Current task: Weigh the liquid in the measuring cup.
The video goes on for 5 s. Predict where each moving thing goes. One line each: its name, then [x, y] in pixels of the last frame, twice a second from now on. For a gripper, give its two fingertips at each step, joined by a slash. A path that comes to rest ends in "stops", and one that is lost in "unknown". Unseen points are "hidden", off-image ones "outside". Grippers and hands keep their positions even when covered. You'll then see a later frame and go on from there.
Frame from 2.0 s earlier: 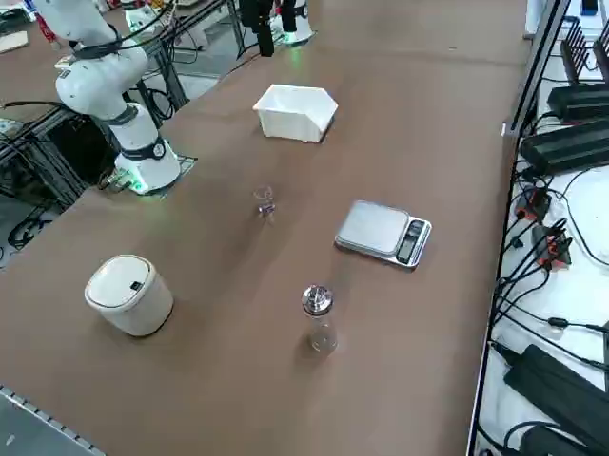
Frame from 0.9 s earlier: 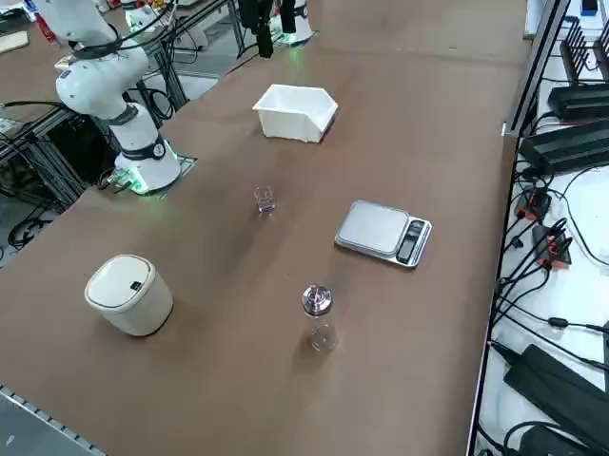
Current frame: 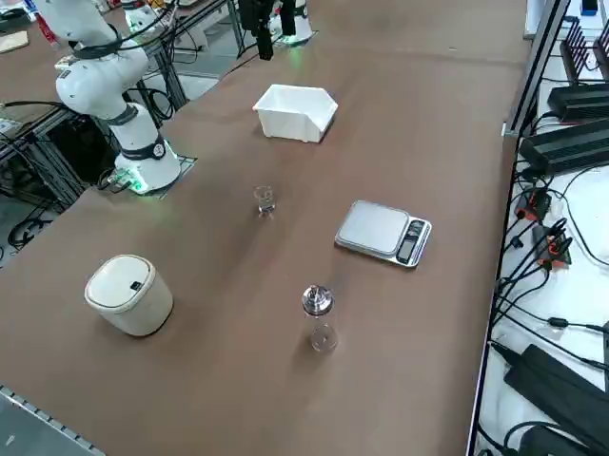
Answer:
gripper: [266, 59]/[290, 36] [265, 65]/[296, 46] [277, 75]/[315, 70] [289, 100]/[326, 105] [292, 128]/[325, 139] [281, 146]/[311, 158] [271, 165]/[297, 178] [269, 169]/[294, 181] [264, 176]/[288, 190] [259, 182]/[283, 195] [255, 186]/[279, 199]

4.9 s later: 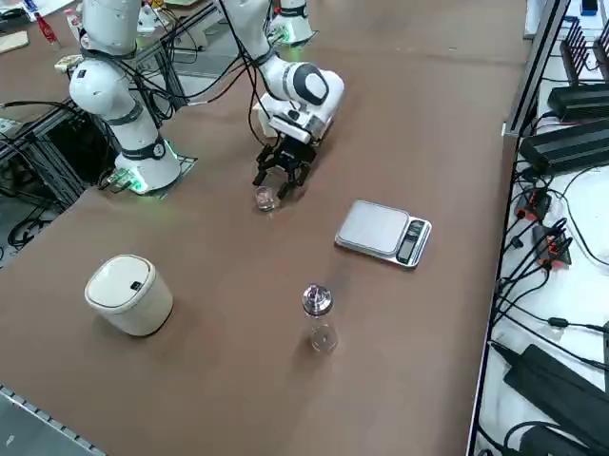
small clear measuring cup: [265, 199] [265, 199] [265, 199] [265, 199] [265, 199] [270, 197] [289, 189] [308, 180] [326, 176] [341, 186] [355, 195]
gripper: [256, 185]/[279, 198] [254, 188]/[278, 201] [253, 192]/[276, 205] [253, 196]/[274, 208] [255, 200]/[271, 208] [257, 198]/[273, 207] [266, 192]/[283, 201] [288, 184]/[308, 192] [315, 176]/[338, 182] [331, 194]/[356, 198] [343, 200]/[368, 203]

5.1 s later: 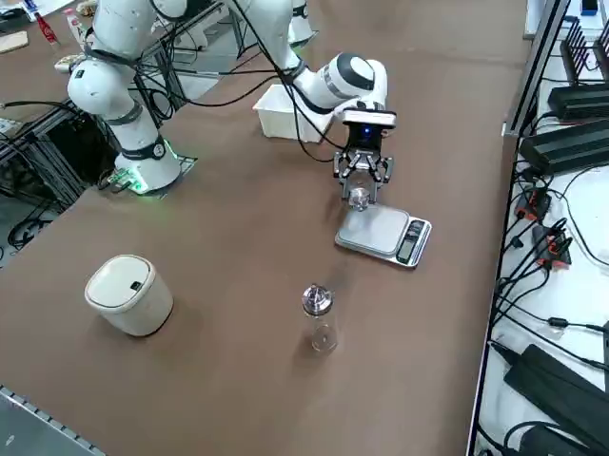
small clear measuring cup: [359, 198] [364, 206] [370, 214] stops
gripper: [347, 201]/[372, 203] [356, 210]/[380, 211] [359, 218]/[383, 219] [362, 219]/[386, 220] [357, 216]/[392, 217] [354, 203]/[390, 208] [347, 177]/[383, 185] [329, 152]/[364, 163] [294, 130]/[323, 135] [265, 136]/[286, 121] [247, 128]/[265, 104]

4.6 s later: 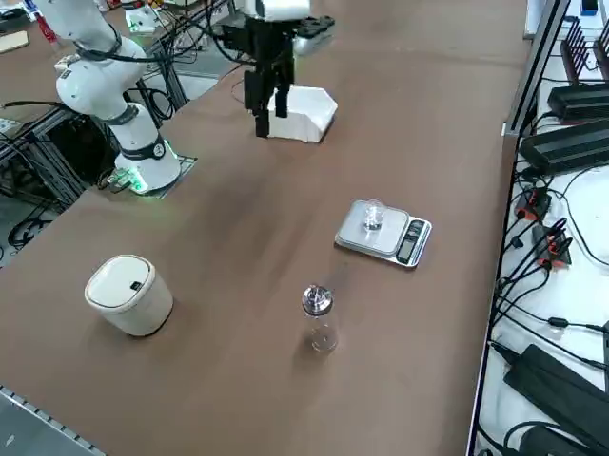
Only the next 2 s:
gripper: [262, 136]/[282, 118] [245, 120]/[263, 96] [226, 93]/[247, 67] [220, 87]/[241, 60] [220, 86]/[241, 60]

